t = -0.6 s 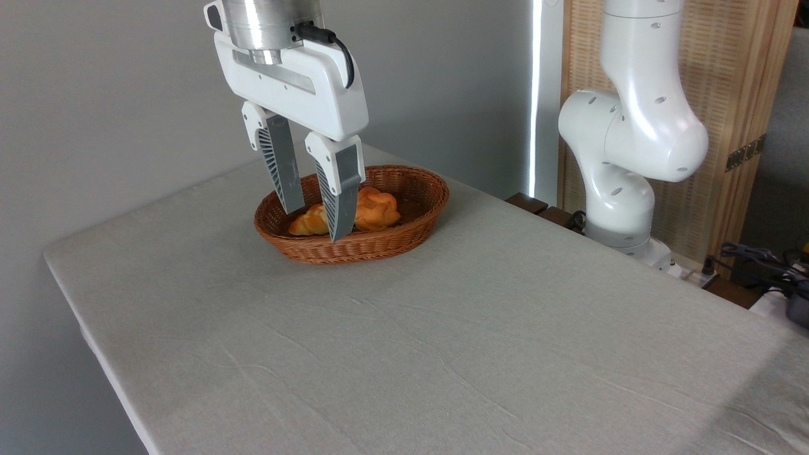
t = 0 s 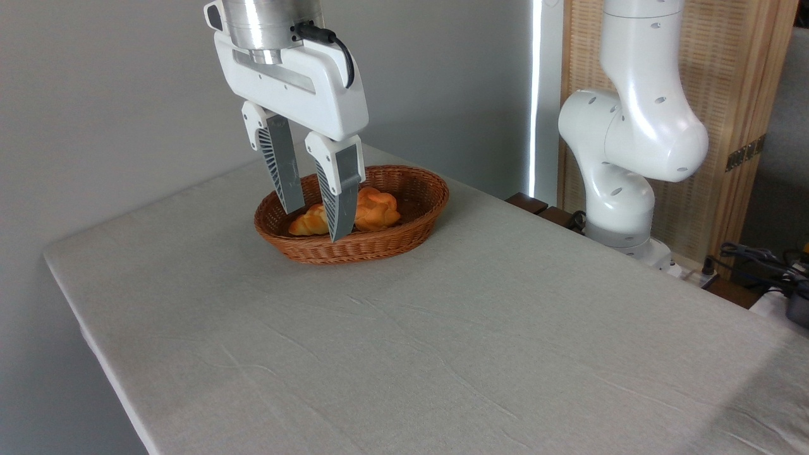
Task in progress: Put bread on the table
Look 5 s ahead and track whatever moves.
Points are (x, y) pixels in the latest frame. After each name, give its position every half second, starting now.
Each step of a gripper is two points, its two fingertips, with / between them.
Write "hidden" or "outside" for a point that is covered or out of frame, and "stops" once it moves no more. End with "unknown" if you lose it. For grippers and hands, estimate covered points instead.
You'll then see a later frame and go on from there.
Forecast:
round orange bread roll: (374, 210) (374, 210) (374, 210) (376, 210) (378, 211) (376, 211) (374, 211) (372, 208) (370, 193) (329, 264) (300, 310)
robot gripper: (295, 211)/(341, 238) (291, 202)/(331, 230) (288, 192)/(321, 222) (319, 194)/(343, 219) (372, 202)/(386, 220) (363, 205)/(377, 223) (357, 208)/(370, 225) (360, 206)/(369, 218) (358, 187)/(367, 198) (313, 255)/(326, 269) (283, 297)/(301, 317)

